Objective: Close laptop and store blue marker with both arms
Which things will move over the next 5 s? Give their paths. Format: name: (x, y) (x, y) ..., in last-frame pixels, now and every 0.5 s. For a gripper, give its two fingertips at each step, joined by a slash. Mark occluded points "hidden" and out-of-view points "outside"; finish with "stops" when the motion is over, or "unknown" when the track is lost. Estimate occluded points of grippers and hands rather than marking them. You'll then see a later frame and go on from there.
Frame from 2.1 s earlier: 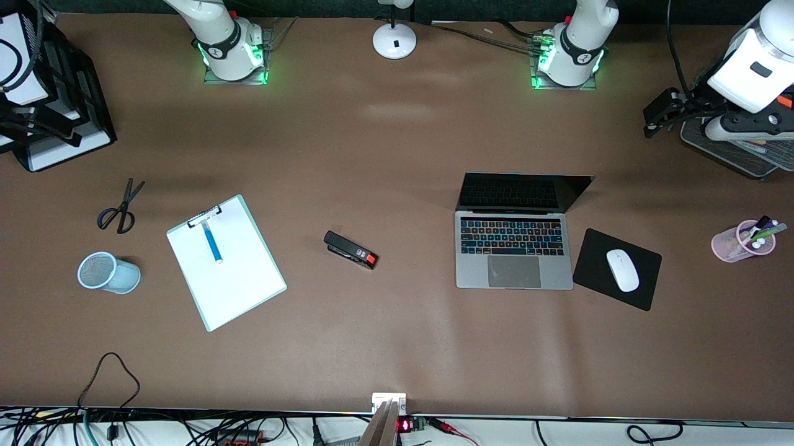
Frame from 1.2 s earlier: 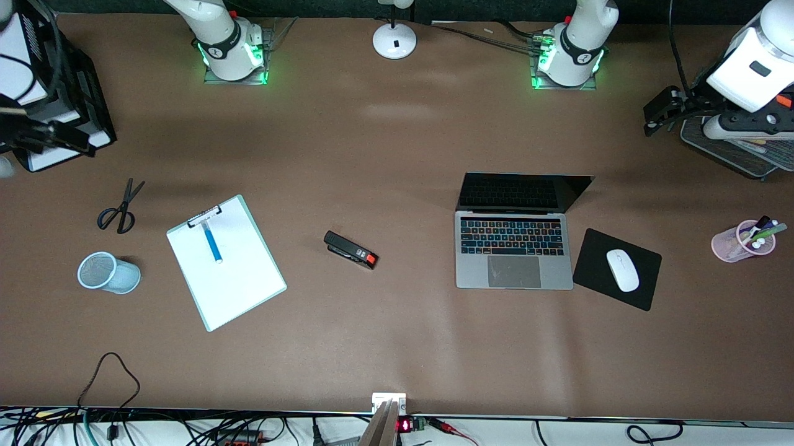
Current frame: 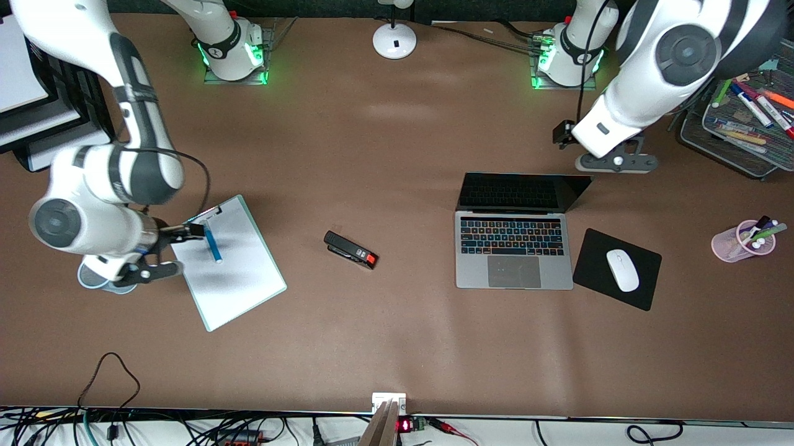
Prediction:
silver laptop: (517, 230) (517, 230) (517, 231) (517, 233) (517, 239) (517, 244) (516, 249) stops
robot's left gripper: (562, 145)/(605, 146) (534, 153)/(573, 152) (525, 164)/(562, 163) (519, 175)/(556, 174) (513, 192)/(549, 191) (508, 206)/(542, 206) (499, 224)/(531, 224) (494, 236)/(525, 235) (490, 242)/(520, 241) (492, 246)/(521, 244) (495, 251)/(525, 249)
robot's right gripper: (163, 245)/(200, 237) (180, 260)/(213, 245) (184, 267)/(216, 251) (192, 264)/(218, 251) (198, 263)/(220, 251) (201, 261)/(220, 252) (204, 260)/(219, 252) (205, 259)/(219, 252) (207, 259)/(219, 253) stops

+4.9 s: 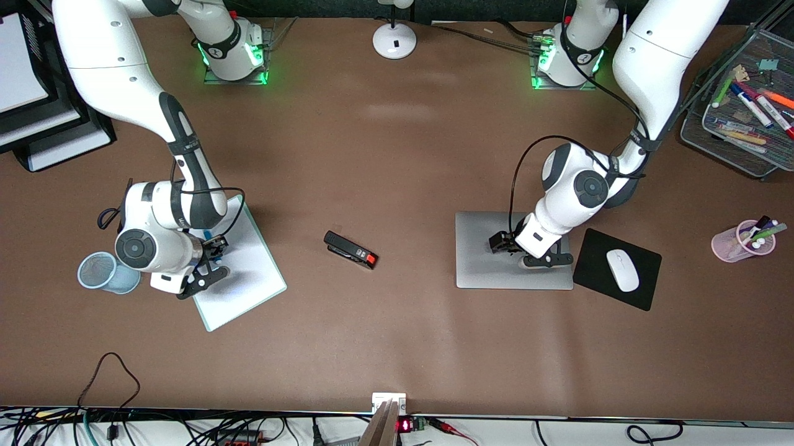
blue marker: (211, 240) (203, 250) (138, 261) (78, 270) (55, 279) (53, 269) (73, 261) (84, 257) (91, 254) (95, 258) (97, 263)
robot's left gripper: (494, 250)/(523, 248) (500, 250)/(531, 248) (509, 247)/(542, 245) (525, 239)/(561, 237) (547, 219)/(586, 215) (564, 191)/(607, 186) (591, 174)/(638, 169) (611, 152)/(661, 149) (627, 138)/(681, 135) (641, 139)/(695, 135) (638, 137)/(692, 133)
robot's right gripper: (213, 257)/(218, 254) (206, 269)/(212, 266) (145, 277)/(153, 273) (88, 280)/(95, 275) (62, 290)/(70, 282) (62, 274)/(68, 267) (76, 264)/(80, 257) (103, 244)/(105, 237) (97, 248)/(99, 242) (99, 254)/(101, 247) (101, 260)/(104, 253)

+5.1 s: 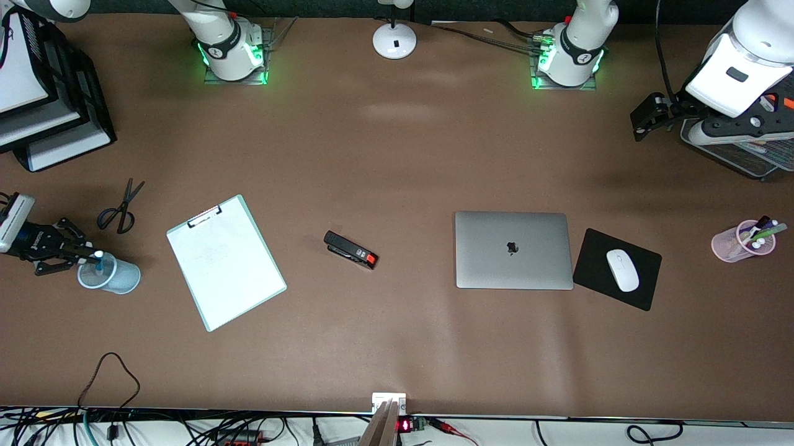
blue marker: (98, 264) (101, 266) (103, 266) (107, 272) stops
robot's right gripper: (102, 261)/(105, 255) (105, 265)/(107, 258) (107, 264)/(110, 258) (91, 274)/(102, 251) (69, 268)/(84, 232) (46, 256)/(63, 216) (48, 252)/(65, 208) (90, 247)/(109, 204) (111, 224)/(139, 190) (98, 197)/(137, 182) (31, 174)/(81, 172)

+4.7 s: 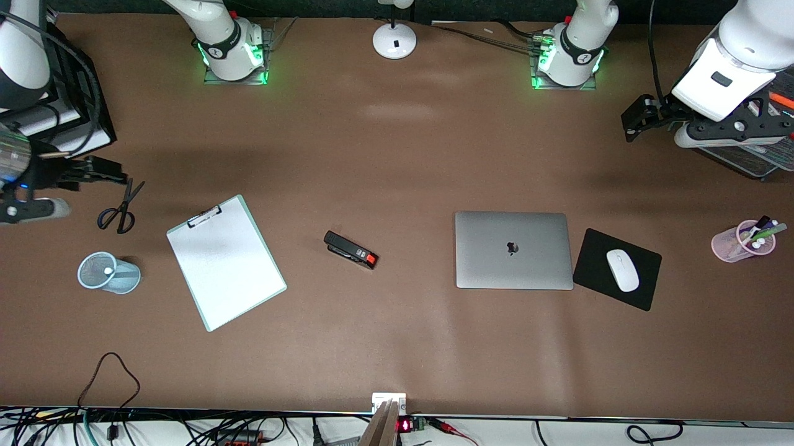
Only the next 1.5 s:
robot's right gripper: (79, 186)/(123, 180) (11, 156)/(63, 158) (23, 148)/(73, 152) (19, 138)/(70, 142)

